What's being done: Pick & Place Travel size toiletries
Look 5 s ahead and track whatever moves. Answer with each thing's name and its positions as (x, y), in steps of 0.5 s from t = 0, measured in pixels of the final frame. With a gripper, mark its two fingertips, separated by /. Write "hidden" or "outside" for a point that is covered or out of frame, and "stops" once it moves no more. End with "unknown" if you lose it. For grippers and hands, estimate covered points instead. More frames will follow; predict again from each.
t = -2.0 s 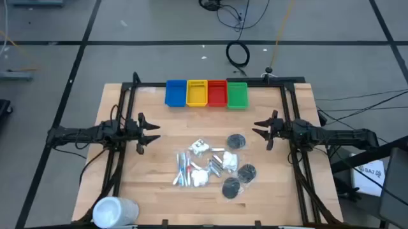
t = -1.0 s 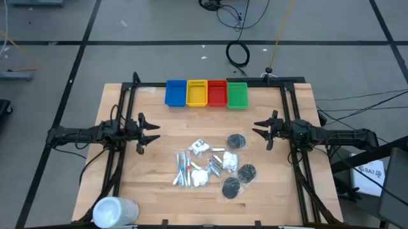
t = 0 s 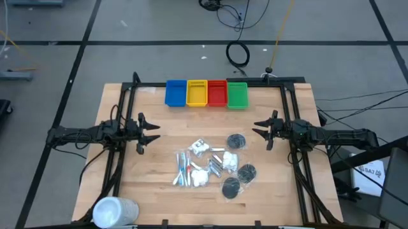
robot's right gripper: (252, 130)/(253, 125) (252, 130)/(253, 125) (252, 130)/(253, 125) (252, 130)/(253, 125) (252, 130)/(253, 125) (252, 130)/(253, 125) (252, 126)/(253, 121) (252, 126)/(253, 121) (254, 121)/(255, 117) (255, 118)/(256, 114) (246, 131)/(247, 122)

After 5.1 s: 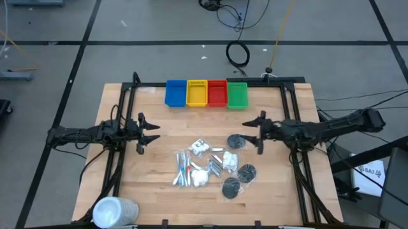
black round disc in clear bag: (236, 141) (236, 141) (235, 141) (235, 140) (235, 140) (236, 139) (236, 138) (233, 138) (231, 139) (228, 137) (227, 134)
robot's right gripper: (240, 134)/(241, 123) (232, 143)/(235, 133) (234, 146)/(237, 136) (235, 145)/(237, 137) (235, 143)/(237, 139) (236, 142)/(236, 140) (234, 141)/(234, 141) (233, 141)/(233, 141) (230, 140)/(230, 140) (229, 137)/(229, 137) (228, 136)/(228, 136)

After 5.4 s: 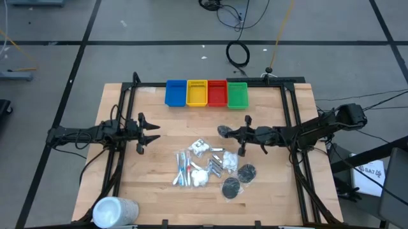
black round disc in clear bag: (225, 132) (225, 126) (228, 107) (237, 93) (236, 88) (236, 92) (236, 99) stops
robot's right gripper: (227, 133)/(227, 133) (227, 127)/(227, 127) (230, 110)/(230, 110) (238, 95)/(238, 95) (237, 90)/(237, 90) (237, 92)/(237, 92) (236, 93)/(238, 92) (228, 102)/(230, 98) (231, 149)/(229, 144) (243, 183)/(239, 178) (250, 194)/(246, 188)

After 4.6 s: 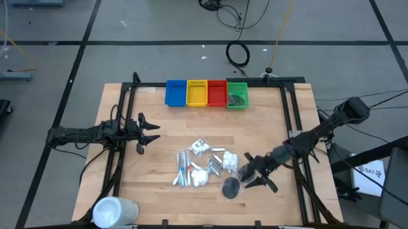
black round disc in clear bag: (247, 173) (247, 173) (247, 173) (247, 173) (248, 174) (248, 174) (247, 174) (246, 174) (242, 180) (245, 185) (244, 178)
robot's right gripper: (245, 187)/(241, 182) (250, 194)/(246, 188) (239, 180)/(238, 171) (243, 175)/(244, 166) (247, 175)/(249, 167) (248, 172)/(250, 167) (249, 169)/(249, 169) (248, 171)/(248, 171) (240, 179)/(240, 179) (246, 185)/(246, 185) (247, 179)/(247, 179)

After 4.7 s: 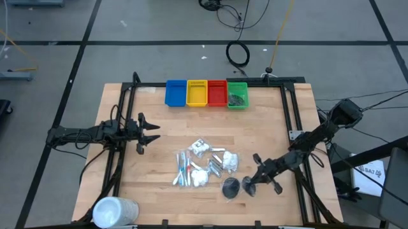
black round disc in clear bag: (249, 186) (241, 172) (233, 152) (231, 132) (234, 117) (236, 103) (238, 88) (237, 91) (236, 94) stops
robot's right gripper: (249, 183)/(249, 183) (242, 172)/(242, 172) (234, 149)/(234, 149) (233, 129)/(233, 129) (237, 115)/(237, 115) (238, 104)/(238, 104) (241, 85)/(241, 85) (238, 92)/(238, 92) (238, 92)/(240, 91) (235, 90)/(240, 88) (224, 120)/(224, 115)

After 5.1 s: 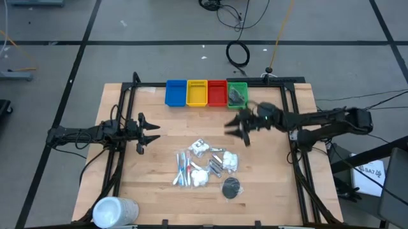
black round disc in clear bag: (231, 188) (231, 188) (231, 188) (231, 188) (231, 188) (230, 188) (230, 188) (231, 186) (231, 185) (231, 184) (231, 175)
robot's right gripper: (224, 132)/(223, 127) (232, 180)/(229, 173) (231, 189)/(229, 182) (230, 190)/(229, 178) (228, 194)/(227, 184) (230, 191)/(229, 183) (230, 188)/(230, 186) (230, 187)/(230, 187) (229, 188)/(229, 188) (229, 189)/(229, 189) (235, 178)/(235, 178)

